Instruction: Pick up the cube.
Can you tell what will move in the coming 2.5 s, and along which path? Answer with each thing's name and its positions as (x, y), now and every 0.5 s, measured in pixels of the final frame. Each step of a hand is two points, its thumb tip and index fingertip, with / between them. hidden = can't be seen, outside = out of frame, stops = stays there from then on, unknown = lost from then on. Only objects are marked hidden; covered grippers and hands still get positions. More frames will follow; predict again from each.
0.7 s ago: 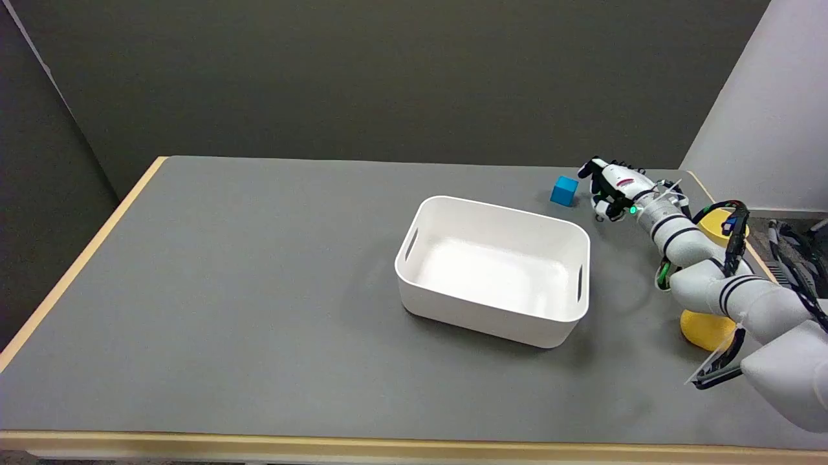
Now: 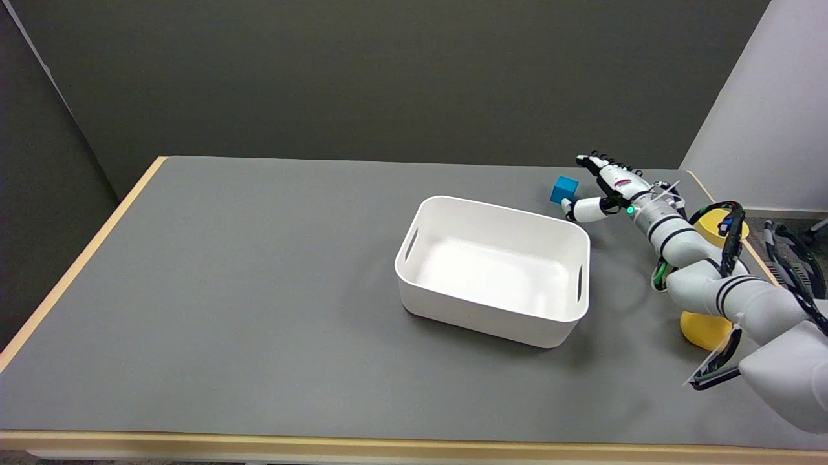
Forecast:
white robot hand: (565, 203)/(577, 159) (554, 200)/(566, 159) (545, 201)/(555, 159) (549, 205)/(551, 165) (549, 208)/(549, 171) (547, 201)/(547, 164)

